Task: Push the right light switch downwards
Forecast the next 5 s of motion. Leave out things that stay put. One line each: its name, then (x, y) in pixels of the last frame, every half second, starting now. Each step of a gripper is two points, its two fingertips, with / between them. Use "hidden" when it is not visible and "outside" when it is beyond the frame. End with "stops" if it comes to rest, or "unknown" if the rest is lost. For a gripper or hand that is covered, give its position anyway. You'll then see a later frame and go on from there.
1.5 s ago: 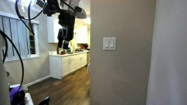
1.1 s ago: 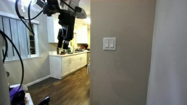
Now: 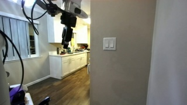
gripper: (65, 49)/(64, 45) (77, 45)/(78, 40) (87, 41)/(90, 35) (96, 39)/(100, 33) (105, 38)/(107, 36) (112, 35)/(112, 35) (113, 40)/(113, 40) (110, 45)/(110, 44) (112, 44)/(112, 44) (112, 45)/(112, 45) (113, 46)/(113, 46)

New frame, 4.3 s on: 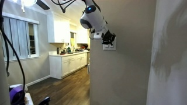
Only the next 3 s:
gripper: (112, 45)/(112, 45) (112, 46)/(112, 45) (113, 47)/(113, 47) (113, 49)/(113, 49) (111, 48)/(112, 48) (108, 47)/(108, 47) (107, 47)/(108, 46)

